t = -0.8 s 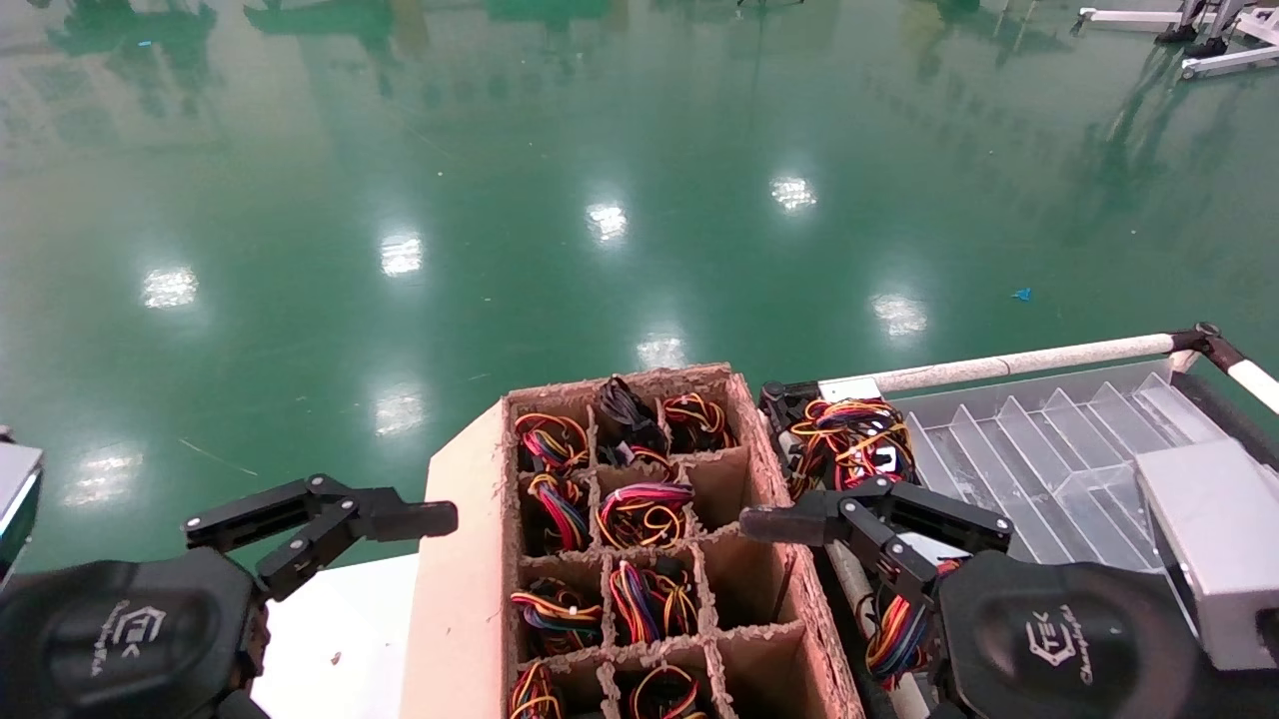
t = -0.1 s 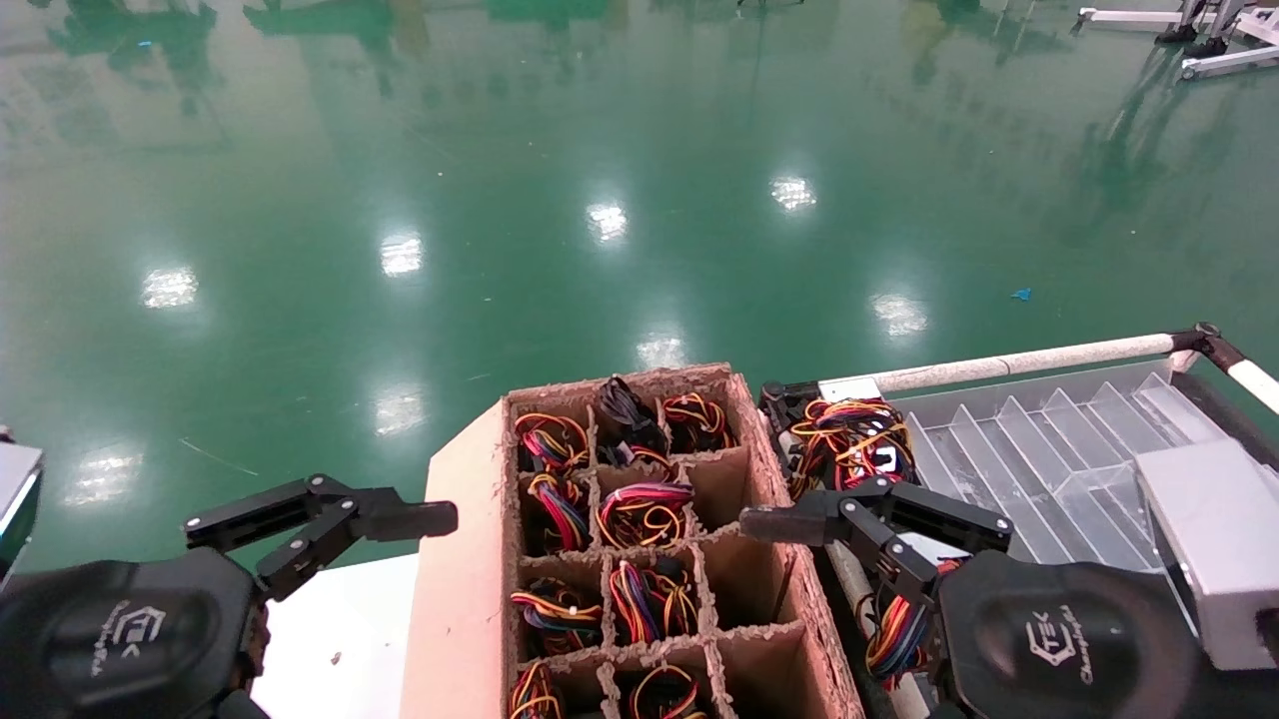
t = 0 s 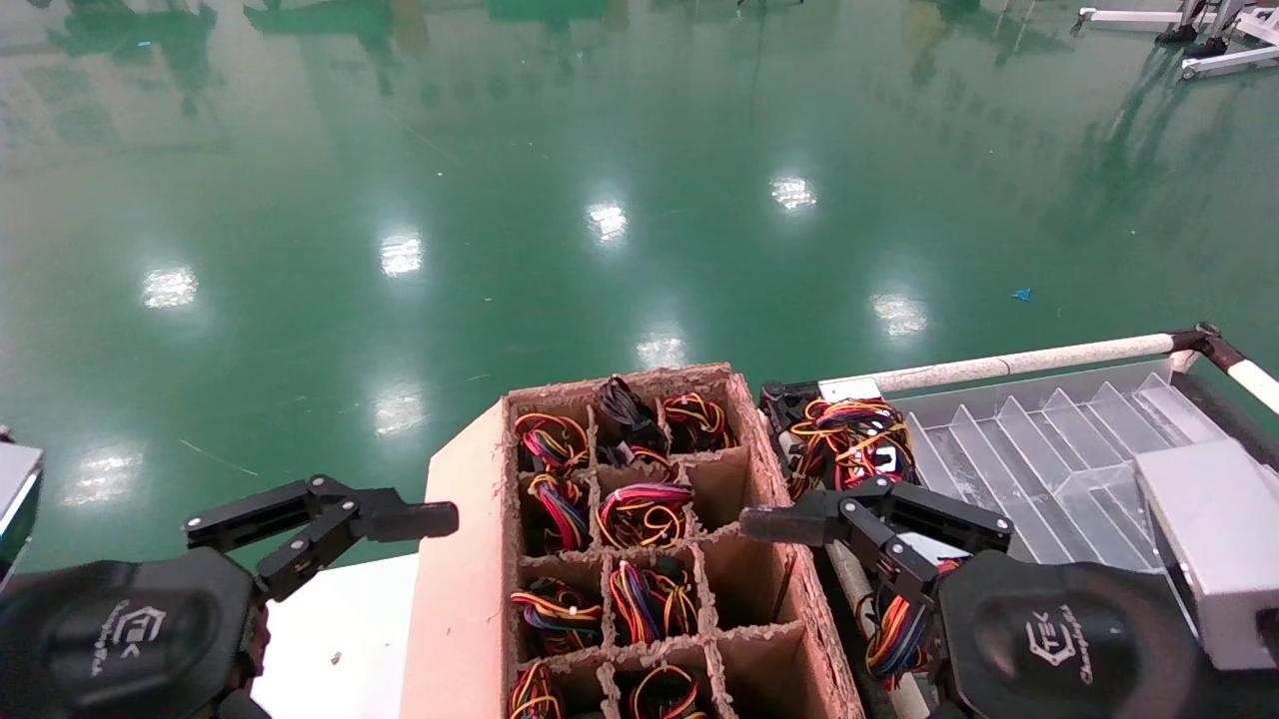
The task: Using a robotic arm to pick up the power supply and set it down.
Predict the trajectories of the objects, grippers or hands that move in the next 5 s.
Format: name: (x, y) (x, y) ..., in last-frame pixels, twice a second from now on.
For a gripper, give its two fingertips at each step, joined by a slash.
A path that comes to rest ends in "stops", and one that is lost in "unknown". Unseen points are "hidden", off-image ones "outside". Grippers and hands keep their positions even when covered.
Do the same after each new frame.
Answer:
grey power supply with coloured cables: (693, 431) (693, 431) (693, 431) (693, 431) (693, 431) (693, 431) (693, 431) (692, 424) (688, 404) (722, 309) (951, 221)
left gripper: (456, 517)/(460, 717) (474, 539)/(479, 697) (490, 568)/(494, 668) (493, 601)/(495, 629) (492, 605)/(494, 623) (492, 604)/(494, 625) (492, 604)/(494, 626) (489, 586)/(492, 647) (482, 549)/(488, 691) (464, 524)/(468, 716) (457, 518)/(460, 717)
right gripper: (741, 523)/(737, 717) (741, 501)/(725, 696) (727, 468)/(690, 630) (692, 393)/(674, 502) (677, 392)/(679, 461) (676, 403)/(678, 451) (674, 414)/(676, 441) (674, 397)/(677, 413) (671, 346)/(675, 360) (726, 170)/(729, 190) (981, 20)/(987, 31)

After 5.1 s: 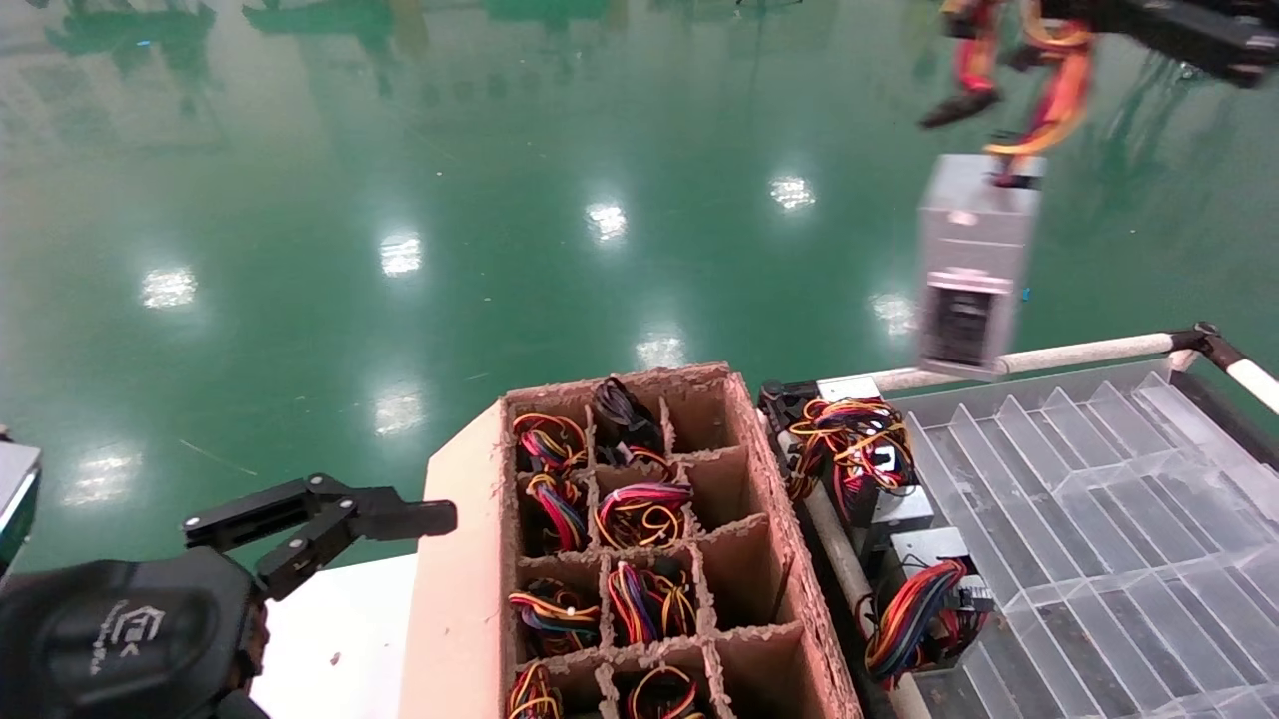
grey power supply with coloured cables: (985, 210) (1092, 388) (1152, 503) (1181, 577) (1149, 650) (1083, 691) (1053, 697) (1062, 697) (1068, 697) (1059, 702) (1047, 709)
right gripper: (1019, 0)/(1025, 10) (1142, 220)/(1142, 241) (1203, 354)/(1200, 379) (1223, 432)/(1219, 456) (1181, 564)/(1177, 591) (1099, 651)/(1096, 677) (1065, 671)/(1065, 696) (1077, 675)/(1077, 700) (1089, 675)/(1089, 699) (1060, 649)/(1064, 706) (1021, 617)/(1030, 714)

